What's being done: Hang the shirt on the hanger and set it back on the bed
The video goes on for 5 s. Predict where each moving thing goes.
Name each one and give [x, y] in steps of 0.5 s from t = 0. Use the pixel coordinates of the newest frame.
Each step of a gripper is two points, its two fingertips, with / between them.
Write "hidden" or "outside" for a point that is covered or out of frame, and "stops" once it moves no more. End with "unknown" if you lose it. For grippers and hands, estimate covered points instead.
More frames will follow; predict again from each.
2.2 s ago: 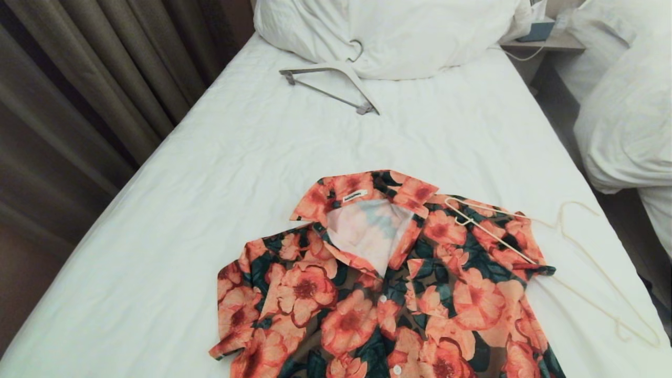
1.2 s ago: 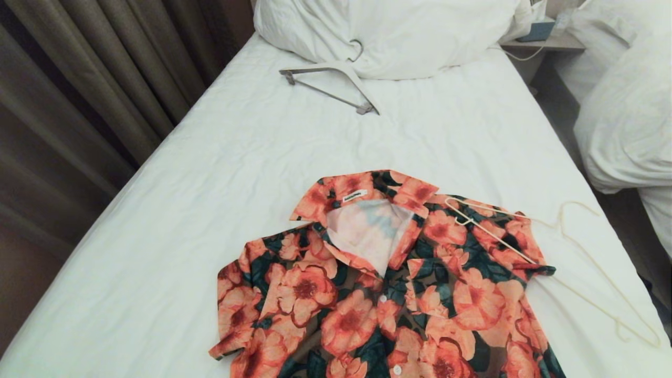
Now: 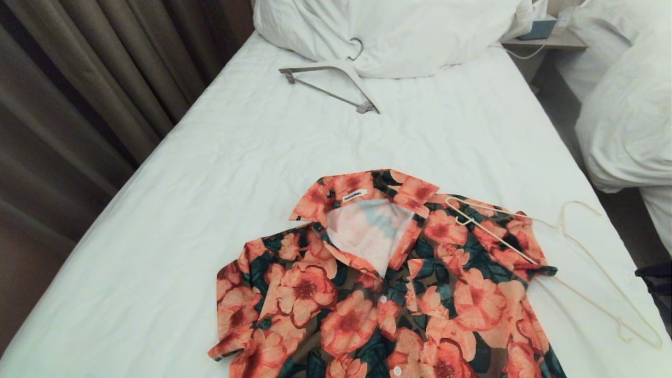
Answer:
cream wire hanger: [561, 259] [561, 259] [561, 259] [558, 259] [556, 259] [557, 258] [562, 230] [566, 201] [546, 162] [515, 155] [513, 149]
robot's left gripper: outside outside outside outside outside outside outside outside outside outside [126, 340]/[127, 340]
robot's right gripper: [640, 277]/[654, 292] [630, 258]/[636, 279] [610, 257]/[603, 278] [580, 254]/[569, 272] [566, 254]/[556, 269] [558, 260]/[558, 260] [566, 244]/[565, 245] [575, 212]/[574, 212] [568, 179]/[567, 177] [540, 182]/[538, 180] [538, 180]/[537, 178]

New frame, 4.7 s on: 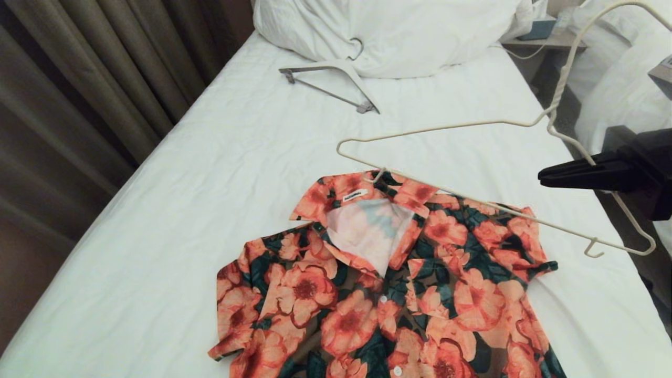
cream wire hanger: [516, 151] [511, 148] [499, 144] [489, 144] [479, 145] [473, 143] [474, 143] [475, 145] [474, 146] [473, 147] [466, 160]
robot's left gripper: outside [168, 308]/[168, 308] [262, 239]/[262, 239] [274, 233]/[291, 229] [276, 226]/[306, 218] [286, 231]/[322, 224] [295, 229]/[336, 221] [301, 232]/[344, 224] [298, 222]/[341, 218] [309, 224]/[330, 222] [311, 207]/[312, 207]
robot's right gripper: [540, 181]/[539, 178] [536, 177]/[535, 175] [523, 171]/[523, 169] [512, 168]/[512, 166] [501, 172]/[501, 170] [494, 165]/[493, 163] [495, 166]/[495, 164] [497, 165]/[497, 164] [496, 167]/[495, 165] [494, 167]/[494, 165] [487, 181]/[487, 179]

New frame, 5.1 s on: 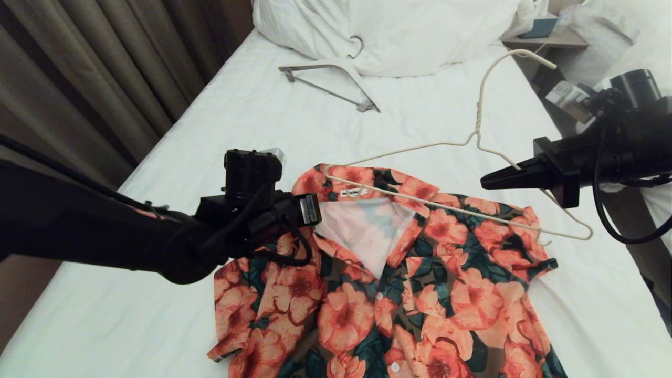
floral shirt: [385, 285] [384, 277] [394, 268] [405, 265] [400, 257] [399, 258] [399, 262] [396, 266] [378, 262] [368, 260] [347, 263]
cream wire hanger: [464, 165] [472, 177] [468, 183] [468, 177] [445, 167] [429, 169] [416, 176] hidden [404, 185] [382, 177] [343, 184]
robot's left gripper: [309, 205]/[310, 205] [296, 183]/[297, 183] [324, 150]/[325, 150] [379, 140]/[380, 140] [449, 128]/[452, 128] [476, 152]/[479, 152] [481, 180]/[483, 181] [454, 191]/[507, 202] [410, 263]/[490, 311] [262, 273]/[312, 320] [76, 209]/[76, 210]
robot's right gripper: [484, 185]/[484, 183] [489, 200]/[488, 198] [485, 208]/[485, 206] [487, 204]/[486, 202] [475, 189]/[474, 187] [451, 196]/[450, 194] [443, 206]/[442, 203] [442, 207]/[441, 205] [442, 198]/[441, 196] [422, 197]/[421, 194] [392, 210]/[391, 207]

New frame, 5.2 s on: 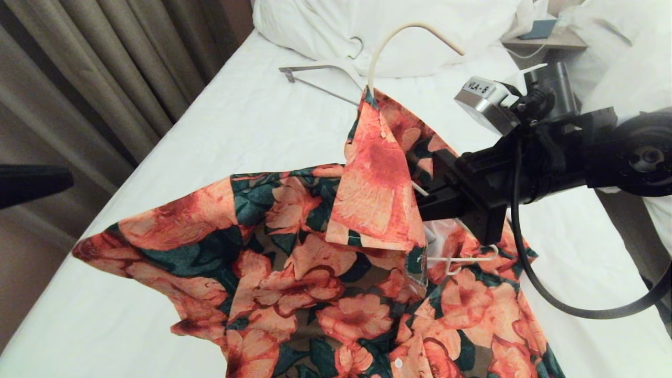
floral shirt: [338, 265] [325, 263] [323, 264] [324, 264] [330, 263] [331, 262] [317, 276] [313, 278] [313, 276] [316, 264] [320, 250]
cream wire hanger: [328, 187] [313, 184] [311, 185] [313, 184] [317, 181] [317, 181] [311, 201] [309, 207] [309, 205] [307, 176] [304, 142]
robot's left gripper: [67, 185]/[68, 186] [149, 178]/[172, 205] [212, 181]/[257, 240] [262, 175]/[321, 235] [279, 180]/[339, 242] [287, 184]/[342, 245] [305, 204]/[316, 216] [309, 206]/[312, 210] [308, 204]/[311, 207] [306, 200]/[309, 204] [310, 158]/[313, 161]
robot's right gripper: [381, 218]/[380, 216] [370, 220]/[369, 217] [369, 222]/[368, 218] [371, 220]/[370, 216] [372, 217]/[371, 214] [373, 215]/[372, 212] [376, 211]/[375, 208] [373, 207]/[372, 204] [376, 218]/[371, 203] [385, 218]/[377, 179] [428, 140]/[442, 133]

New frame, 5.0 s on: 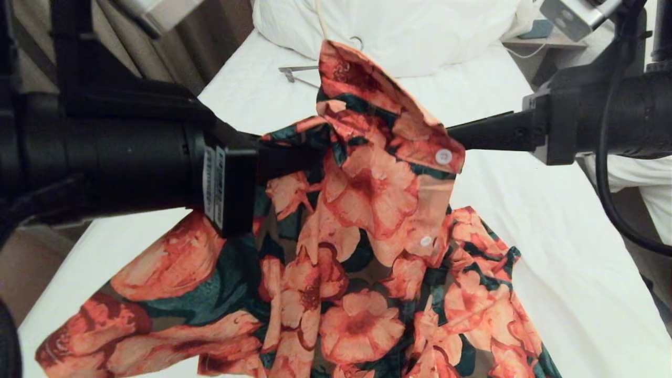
floral shirt: [320, 250] [310, 225] [273, 208] [266, 206] [270, 208] [276, 209] [282, 211] [286, 212] [294, 219] [316, 236] [337, 249]
cream wire hanger: [304, 142] [296, 108] [254, 68] [246, 65] [251, 75] [257, 81] [263, 86] [267, 89] [275, 95] [295, 110] [316, 129]
robot's left gripper: [310, 158]/[313, 161] [308, 123]/[312, 124] [260, 84]/[263, 84] [251, 80]/[254, 79] [257, 94]/[260, 94] [258, 96]/[262, 95] [269, 104]/[273, 104] [270, 102]/[273, 102] [272, 106]/[276, 105] [302, 124]/[306, 124] [319, 139]/[323, 139]
robot's right gripper: [428, 140]/[442, 133] [489, 21]/[507, 68] [506, 68]/[537, 107] [481, 155]/[482, 156] [432, 184]/[436, 186] [376, 185]/[407, 198] [341, 199]/[383, 213] [339, 211]/[363, 217] [379, 196]/[380, 196] [413, 173]/[414, 174] [437, 154]/[438, 154]

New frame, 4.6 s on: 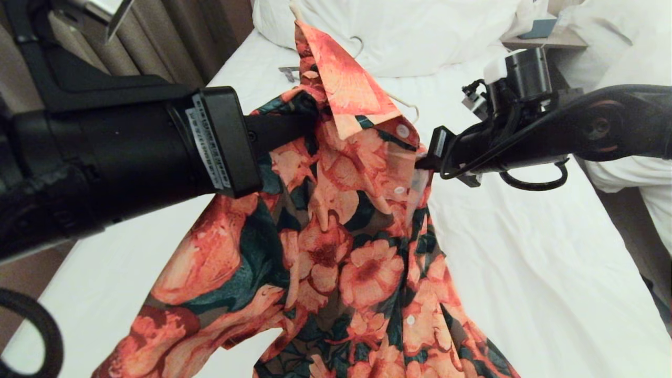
floral shirt: [320, 239] [342, 252] [366, 257] [382, 238] [387, 219] [388, 211] [386, 204] [383, 199] [378, 197] [384, 199] [391, 202]
cream wire hanger: [299, 113] [321, 133] [343, 150] [346, 122] [348, 86] [361, 65] hidden hidden hidden hidden hidden
robot's left gripper: [308, 128]/[312, 128] [325, 145]/[329, 146] [347, 174]/[351, 174] [359, 141]/[364, 140] [376, 116]/[380, 115] [393, 88]/[398, 86] [386, 50]/[391, 46] [378, 34]/[383, 30] [369, 22]/[374, 17] [378, 35]/[383, 31] [390, 54]/[396, 51]
robot's right gripper: [419, 168]/[420, 168] [439, 151]/[440, 152] [448, 137]/[449, 137] [438, 113]/[439, 113] [421, 79]/[422, 80] [409, 46]/[410, 47] [392, 58]/[393, 59] [399, 60]/[400, 61] [395, 36]/[431, 63] outside/[488, 42] outside

